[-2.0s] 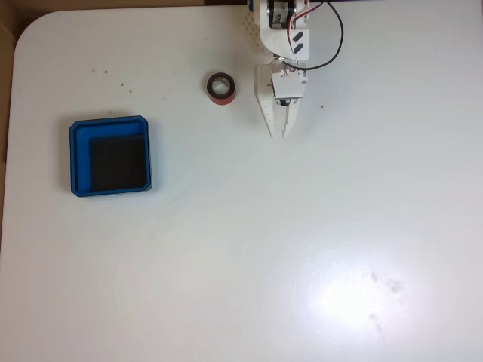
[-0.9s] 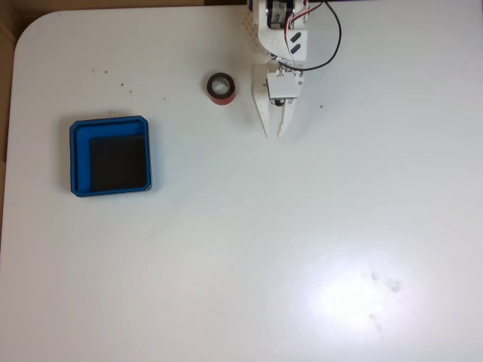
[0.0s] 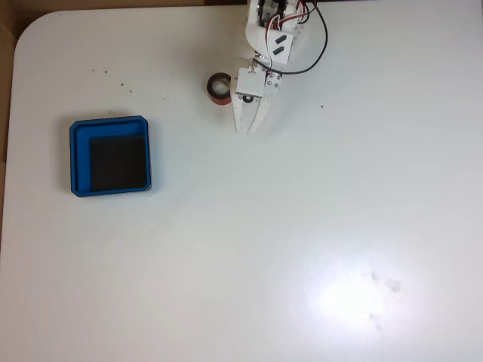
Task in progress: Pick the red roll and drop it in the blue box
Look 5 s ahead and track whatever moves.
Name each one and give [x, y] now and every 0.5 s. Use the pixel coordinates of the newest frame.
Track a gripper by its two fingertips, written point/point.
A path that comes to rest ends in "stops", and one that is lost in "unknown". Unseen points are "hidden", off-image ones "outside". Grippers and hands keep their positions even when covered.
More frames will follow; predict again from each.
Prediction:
white robot gripper: [238, 133]/[248, 134] [222, 127]/[232, 130] [208, 120]/[218, 123] [202, 114]/[212, 119] [207, 113]/[216, 117] [206, 111]/[216, 116] [209, 104]/[220, 110] [219, 87]/[233, 89] [219, 76]/[242, 77] [216, 74]/[240, 75] [215, 74]/[239, 75]

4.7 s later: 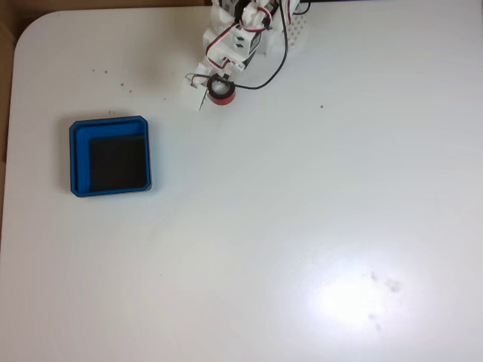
white robot gripper: [214, 73]/[239, 75] [216, 74]/[239, 76] [215, 79]/[238, 82] [214, 82]/[237, 87] [214, 82]/[237, 88] [214, 84]/[236, 91] [213, 87]/[234, 94] [213, 88]/[233, 97] [213, 88]/[233, 97] [212, 87]/[230, 95] [211, 87]/[229, 94]

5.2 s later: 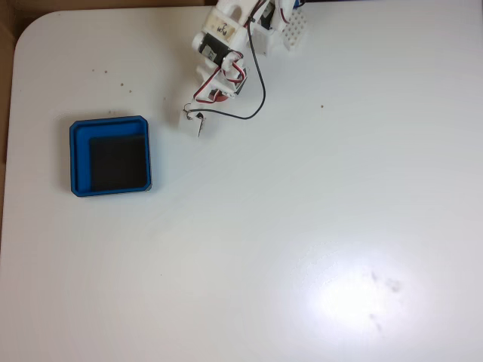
red tape roll: [218, 86] [202, 94] [176, 107] [158, 130] [143, 141] [119, 137] [106, 137] [96, 135] [103, 137] [125, 151] [125, 151]
white robot gripper: [211, 87]/[229, 94] [195, 93]/[214, 101] [171, 106]/[188, 116] [153, 129]/[171, 140] [139, 139]/[156, 151] [117, 136]/[135, 148] [105, 136]/[121, 148] [96, 134]/[112, 146] [95, 132]/[110, 144] [98, 136]/[110, 145] [105, 130]/[116, 140]

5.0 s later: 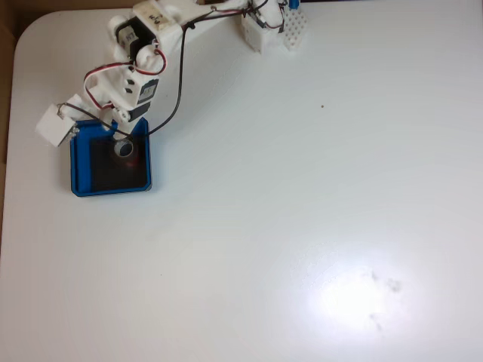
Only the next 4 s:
white robot gripper: [105, 130]/[116, 140] [146, 93]/[156, 104] [161, 90]/[171, 98] [170, 90]/[179, 98] [192, 107]/[202, 114] [232, 127]/[245, 131] [256, 136]/[270, 138] [262, 136]/[275, 138] [268, 137]/[280, 138]

